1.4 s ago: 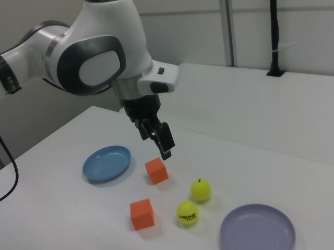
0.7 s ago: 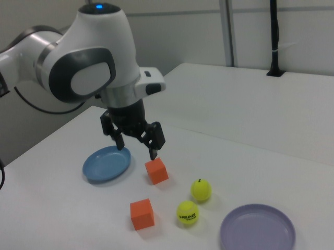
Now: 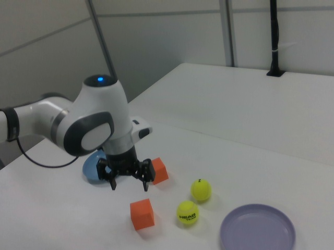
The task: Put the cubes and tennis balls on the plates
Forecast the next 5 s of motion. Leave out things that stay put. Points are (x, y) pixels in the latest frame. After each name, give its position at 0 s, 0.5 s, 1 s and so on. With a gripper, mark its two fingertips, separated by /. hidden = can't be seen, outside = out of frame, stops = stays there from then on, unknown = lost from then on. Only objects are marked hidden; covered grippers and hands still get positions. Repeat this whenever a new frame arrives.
orange cube: (142, 214) (142, 214) (142, 214) (142, 214) (140, 205) (135, 166) (121, 152) (105, 145) (102, 149) (103, 156) (105, 162)
gripper: (146, 188)/(116, 188) (145, 202)/(116, 203) (152, 211)/(124, 214) (157, 216)/(130, 220) (151, 216)/(133, 218) (147, 176)/(129, 176) (125, 148)/(109, 144) (109, 146)/(96, 142) (108, 155)/(97, 151) (109, 160)/(97, 156) (108, 165)/(95, 159)

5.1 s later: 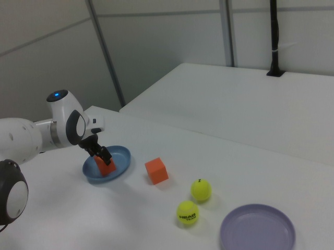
orange cube: (157, 171) (157, 171) (157, 171) (157, 171) (157, 171) (156, 169) (154, 163) (153, 157) (120, 142) (109, 142) (106, 147)
gripper: (108, 163)/(94, 155) (124, 147)/(113, 134) (148, 144)/(140, 130) (157, 155)/(151, 140) (157, 171)/(149, 157) (159, 175)/(149, 163) (162, 177)/(151, 164) (159, 168)/(151, 159) (123, 142)/(114, 134) (103, 145)/(93, 138) (105, 156)/(96, 149)

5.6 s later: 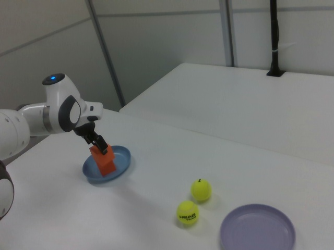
tennis ball with HEAD logo: (188, 213) (188, 213) (188, 213) (188, 213) (188, 213) (188, 213) (199, 213) (212, 214) (226, 214) (232, 216) (236, 218)
gripper: (105, 153)/(91, 143) (107, 136)/(93, 126) (143, 162)/(127, 152) (168, 192)/(150, 178) (186, 207)/(167, 192) (199, 218)/(180, 202) (198, 223)/(180, 207) (197, 216)/(184, 203) (233, 218)/(220, 201) (244, 230)/(231, 214) (248, 222)/(230, 200)

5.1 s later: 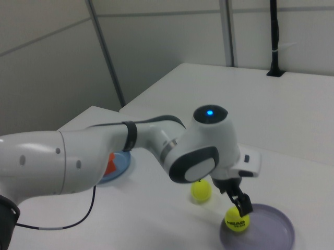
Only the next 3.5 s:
tennis ball with small mark: (201, 190) (201, 190) (201, 190) (202, 190) (204, 190) (225, 203) (246, 217) (262, 228)
gripper: (244, 216)/(226, 195) (212, 187)/(194, 169) (206, 190)/(189, 173) (209, 201)/(192, 185) (209, 200)/(196, 187) (236, 193)/(222, 178) (262, 228)/(249, 210) (261, 229)/(243, 203)

